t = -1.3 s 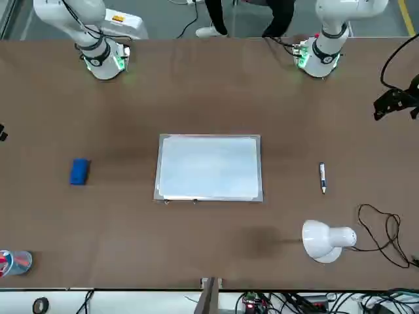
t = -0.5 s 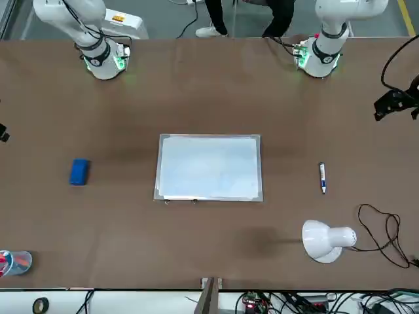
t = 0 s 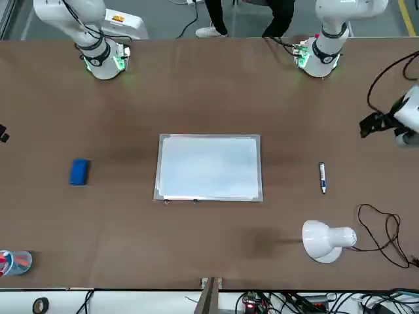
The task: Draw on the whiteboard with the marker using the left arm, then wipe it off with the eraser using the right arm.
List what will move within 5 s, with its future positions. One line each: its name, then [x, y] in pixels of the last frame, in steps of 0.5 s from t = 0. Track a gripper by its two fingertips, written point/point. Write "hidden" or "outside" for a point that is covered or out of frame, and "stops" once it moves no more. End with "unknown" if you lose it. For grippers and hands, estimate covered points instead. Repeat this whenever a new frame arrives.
white and blue marker: [323, 178] [323, 178] [323, 178] [323, 178] [323, 178] [323, 178] [323, 178] [323, 178] [323, 178] [318, 177] [306, 174]
left gripper: [8, 137]/[5, 142] [9, 137]/[5, 142] [10, 137]/[6, 142] [10, 137]/[7, 143] [12, 138]/[9, 144] [14, 138]/[11, 144] [16, 139]/[13, 145] stops
right gripper: [363, 137]/[361, 130] [348, 148]/[349, 141] [333, 158]/[337, 153] [318, 169]/[325, 165] [317, 170]/[325, 167] [316, 172]/[326, 169] [317, 172]/[326, 170] [318, 172]/[326, 171] [319, 171]/[325, 170] [314, 170]/[319, 168] [302, 167]/[307, 164]

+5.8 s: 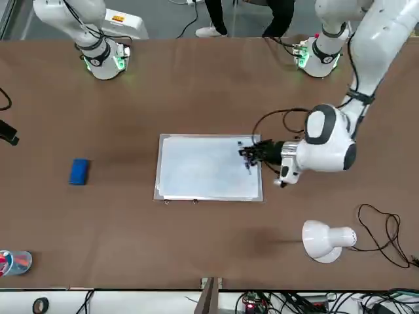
white and blue marker: [245, 158] [219, 155] [206, 156] [196, 155] [192, 155] [194, 155] [194, 156] [194, 156] [196, 159] [199, 161] [202, 162]
left gripper: [18, 139]/[15, 145] [19, 139]/[16, 145] [20, 139]/[16, 145] [20, 139]/[17, 145] [21, 139]/[17, 145] [23, 139]/[20, 145] [27, 139]/[24, 144] [30, 137]/[27, 143] [36, 132]/[34, 138] [40, 130]/[38, 137] [41, 130]/[39, 137]
right gripper: [241, 154]/[245, 152] [216, 153]/[219, 150] [204, 156]/[206, 152] [194, 154]/[196, 151] [190, 154]/[192, 151] [191, 155]/[193, 151] [192, 155]/[194, 152] [192, 155]/[194, 152] [194, 158]/[196, 155] [196, 161]/[198, 157] [199, 161]/[201, 157]

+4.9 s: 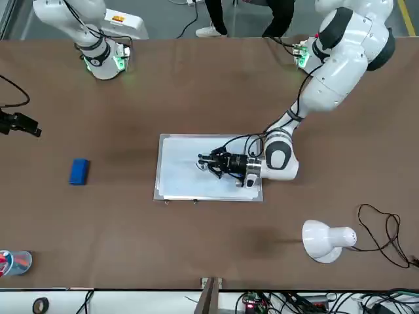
white and blue marker: [202, 162] [204, 160] [208, 161] [212, 163] [213, 169] [223, 170] [243, 169] [279, 172] [314, 175] [324, 179] [325, 179]
left gripper: [41, 130]/[39, 137] [41, 130]/[39, 136] [41, 129]/[39, 136] [41, 129]/[39, 135] [42, 129]/[40, 135] [41, 131]/[39, 138] [41, 136]/[40, 142] [55, 144]/[54, 152] [69, 152]/[69, 161] [72, 152]/[72, 161] [72, 153]/[72, 162]
right gripper: [199, 162]/[201, 158] [201, 159]/[203, 155] [205, 160]/[207, 157] [209, 162]/[211, 158] [210, 168]/[212, 165] [220, 170]/[222, 167] [240, 169]/[244, 166] [275, 169]/[279, 167] [310, 170]/[315, 168] [321, 169]/[326, 168] [322, 169]/[327, 168]

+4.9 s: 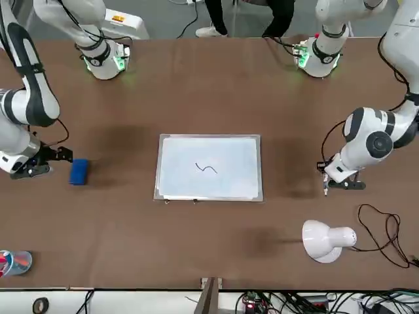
left gripper: [71, 152]/[71, 162] [75, 155]/[75, 164] [77, 158]/[76, 167] [78, 159]/[77, 168] [81, 160]/[80, 169] [83, 161]/[82, 170] [85, 162]/[84, 171] [86, 164]/[86, 173] stops
right gripper: [322, 169]/[327, 168] [319, 167]/[325, 166] [318, 168]/[324, 166] [315, 169]/[325, 167] [317, 173]/[328, 170] [341, 178]/[343, 171] [361, 172]/[358, 162] [370, 149]/[367, 139] [378, 143]/[375, 133] [386, 136]/[384, 128] [386, 133]/[384, 126]

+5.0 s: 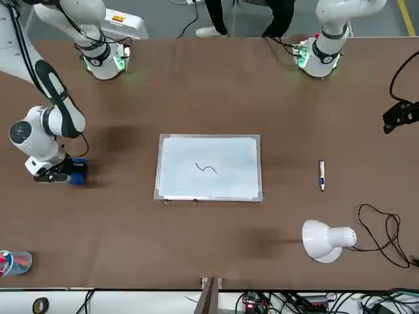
blue eraser: [79, 171] [105, 173] [137, 169] [173, 162] [196, 158] [196, 158] [196, 158] [198, 160] [204, 164] [213, 166] [214, 167]
left gripper: [86, 166]/[86, 173] [114, 168]/[111, 176] [145, 166]/[142, 173] [182, 158]/[178, 165] [206, 152]/[202, 160] [206, 152]/[202, 160] [207, 151]/[203, 159] [210, 153]/[206, 161] [215, 157]/[212, 165] [224, 159]/[221, 167] [226, 160]/[222, 168]
right gripper: [386, 133]/[384, 126] [385, 133]/[383, 125] [385, 131]/[384, 123] [386, 126]/[384, 119] [385, 122]/[384, 115] [383, 122]/[381, 115] [381, 122]/[380, 115] [382, 123]/[381, 116] [383, 124]/[382, 116] [388, 126]/[386, 119] [391, 126]/[389, 119]

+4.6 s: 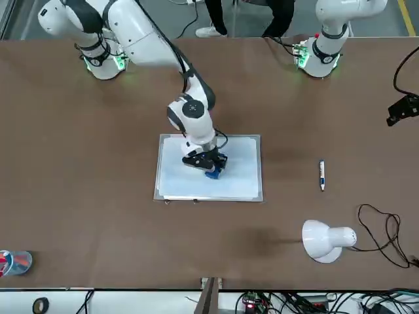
blue eraser: [215, 166] [213, 167] [212, 168] [200, 169] [190, 169] [189, 170] [190, 172] [194, 171] [202, 168] [212, 166] [221, 163]
left gripper: [227, 159]/[223, 167] [225, 160]/[222, 168] [224, 162]/[221, 170] [213, 162]/[209, 171] [202, 163]/[199, 172] [201, 163]/[197, 172] [202, 165]/[199, 173] [206, 163]/[203, 172] [215, 160]/[212, 169] [225, 157]/[222, 166] [234, 154]/[231, 163]

